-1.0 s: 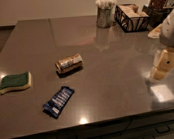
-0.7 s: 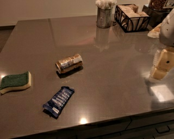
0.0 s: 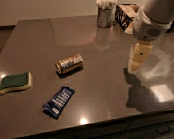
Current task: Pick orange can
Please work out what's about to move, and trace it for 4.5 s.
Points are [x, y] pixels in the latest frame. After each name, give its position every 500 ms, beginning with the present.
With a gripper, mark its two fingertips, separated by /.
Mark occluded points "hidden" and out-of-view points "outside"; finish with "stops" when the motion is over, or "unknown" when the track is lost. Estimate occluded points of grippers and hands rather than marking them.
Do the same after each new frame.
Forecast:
orange can: [69, 64] [69, 64] [69, 64] [69, 64] [69, 64] [69, 63] [70, 61] [70, 57] [69, 47] [69, 43]
robot gripper: [132, 72]/[126, 32] [118, 71]/[110, 36] [103, 70]/[94, 39] [91, 70]/[80, 43] [85, 73]/[72, 48] [80, 74]/[68, 52] [78, 69]/[70, 54] [76, 63]/[71, 52] [75, 54]/[70, 43] [75, 50]/[70, 40]

